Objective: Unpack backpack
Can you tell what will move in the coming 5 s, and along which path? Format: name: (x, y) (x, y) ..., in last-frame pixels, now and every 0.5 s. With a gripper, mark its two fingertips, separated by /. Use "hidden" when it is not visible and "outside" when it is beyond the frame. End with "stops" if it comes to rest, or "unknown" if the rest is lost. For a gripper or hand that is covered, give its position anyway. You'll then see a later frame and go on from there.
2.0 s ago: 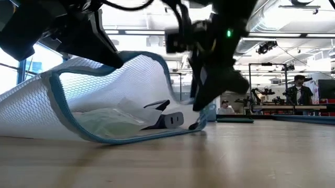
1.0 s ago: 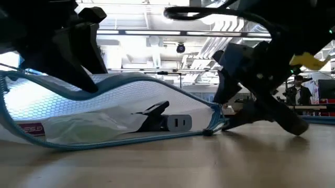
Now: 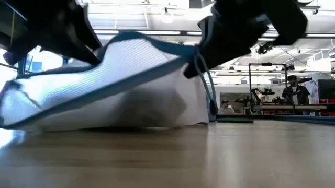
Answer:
white mesh pouch with blue zipper: (113, 90) (114, 87) (115, 86) (115, 87) (113, 87) (114, 92) (132, 101) (153, 102) (170, 106) (172, 111) (175, 117)
robot's left gripper: (103, 44)/(99, 53) outside (171, 29)/(175, 23) (187, 44)/(195, 39) (185, 42)/(185, 42) (143, 69)/(143, 69) (68, 90)/(68, 90) (17, 82)/(17, 82) outside outside outside
robot's right gripper: (185, 76)/(185, 76) (186, 76)/(186, 76) (178, 68)/(178, 68) (175, 64)/(175, 64) (176, 63)/(176, 63) (199, 78)/(199, 78) (239, 90)/(239, 90) (264, 93)/(264, 93) (265, 85)/(265, 85) (273, 95)/(264, 83) (257, 83)/(243, 67)

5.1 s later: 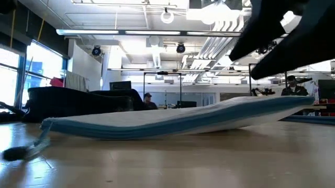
white mesh pouch with blue zipper: (175, 119) (173, 120) (182, 121) (191, 123) (189, 122) (187, 114) (179, 90) (180, 47) (210, 18) (200, 10) (171, 9)
dark navy backpack: (81, 106) (81, 106) (81, 106) (81, 106) (81, 106) (75, 105) (49, 97) (38, 98) (53, 94) (59, 94) (61, 98)
robot's left gripper: outside outside (63, 17)/(63, 17) (91, 23)/(90, 26) (82, 65)/(83, 66) (69, 116)/(69, 116) (83, 73)/(83, 73) outside outside outside outside
robot's right gripper: (249, 78)/(231, 62) (209, 130)/(197, 103) (197, 118)/(197, 117) (229, 128)/(229, 128) (231, 129)/(231, 129) (235, 112)/(235, 112) (273, 89)/(273, 89) outside outside outside outside

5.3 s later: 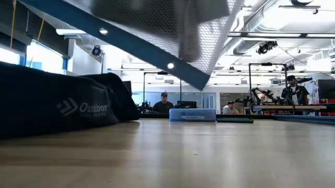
white mesh pouch with blue zipper: (152, 8) (145, 42) (151, 49) (134, 36) (40, 14) (35, 31) (39, 38) (42, 43) (45, 53) (47, 76) (49, 77)
dark navy backpack: (63, 101) (63, 101) (63, 101) (63, 101) (63, 101) (63, 101) (62, 101) (61, 102) (61, 104) (63, 109) (67, 113)
robot's left gripper: outside outside outside outside outside outside outside outside outside (77, 35)/(77, 35) (41, 50)/(41, 50)
robot's right gripper: outside outside outside/(231, 13) (233, 1)/(232, 2) outside (57, 27)/(57, 27) (89, 57)/(89, 57) (96, 46)/(96, 46) (102, 48)/(102, 48) (104, 74)/(104, 74) (108, 114)/(108, 114)

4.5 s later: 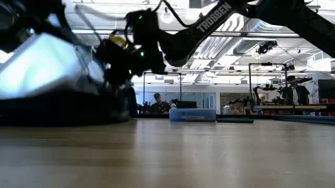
white mesh pouch with blue zipper: (47, 76) (49, 77) (48, 57) (50, 60) (57, 78) (71, 73) (81, 69) (87, 66) (87, 64) (88, 63) (91, 63)
dark navy backpack: (63, 109) (67, 113) (64, 108) (66, 110) (75, 117) (100, 128) (121, 135) (132, 136) (129, 133) (127, 130) (130, 130)
robot's left gripper: (77, 35)/(77, 35) (41, 50)/(41, 50) outside (84, 6)/(83, 6) outside outside (91, 22)/(89, 25) (112, 82)/(109, 84) (109, 97)/(107, 100) (112, 85)/(111, 86) (124, 97)/(122, 101)
robot's right gripper: (104, 74)/(104, 74) (108, 114)/(108, 114) (106, 70)/(106, 70) (108, 104)/(108, 104) (135, 132)/(132, 122) (173, 139)/(163, 129) (224, 142)/(209, 127) (226, 124)/(211, 106) (211, 111)/(201, 95) stops

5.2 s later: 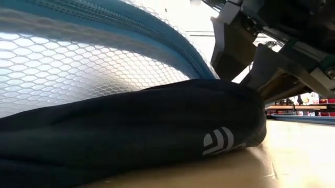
white mesh pouch with blue zipper: (92, 63) (89, 63) (89, 60) (91, 60) (88, 63) (80, 71) (81, 84) (75, 74) (63, 70) (64, 61) (68, 50)
dark navy backpack: (131, 131) (126, 128) (136, 133) (136, 132) (131, 133) (118, 138) (92, 127) (80, 125) (68, 123) (76, 116) (89, 107)
robot's left gripper: (129, 90)/(128, 93) (136, 83)/(136, 85) (139, 48)/(139, 48) (130, 50)/(130, 50) (125, 47)/(125, 47) (124, 51)/(124, 51) (123, 51)/(123, 51) (119, 35)/(119, 35) (106, 18)/(106, 18) (88, 43)/(87, 46) (97, 90)/(95, 92)
robot's right gripper: (212, 116)/(202, 101) (202, 104)/(195, 89) (188, 74)/(187, 66) (210, 29)/(207, 23) (212, 36)/(184, 29) (163, 120)/(140, 84) (125, 97)/(125, 96) (124, 70)/(124, 70) (102, 82)/(102, 82) (113, 96)/(113, 96) (83, 35)/(83, 35)

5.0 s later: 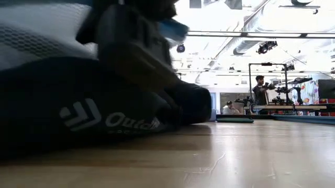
white mesh pouch with blue zipper: (68, 50) (73, 91) (79, 102) (89, 95) (100, 89) (95, 71) (77, 54) (71, 66) (74, 88) (81, 92) (87, 86)
dark navy backpack: (89, 107) (84, 107) (84, 102) (91, 113) (99, 124) (97, 121) (92, 104) (103, 106) (101, 110) (102, 110) (102, 108)
robot's left gripper: (97, 90)/(95, 92) (105, 68)/(101, 68) (103, 29)/(100, 28) (99, 40)/(96, 38) (104, 71)/(101, 73) (122, 96)/(120, 96) (126, 114)/(124, 113) (132, 99)/(129, 97) (130, 91)/(126, 88) (127, 92)/(122, 88) (123, 97)/(118, 94)
robot's right gripper: (83, 35)/(83, 35) (93, 95)/(93, 95) (122, 119)/(122, 119) (143, 137)/(143, 137) (148, 126)/(148, 126) (138, 103)/(138, 103) (112, 58)/(112, 58) (91, 83)/(91, 83) (115, 116)/(115, 116) (117, 109)/(116, 93) (127, 70)/(117, 48)

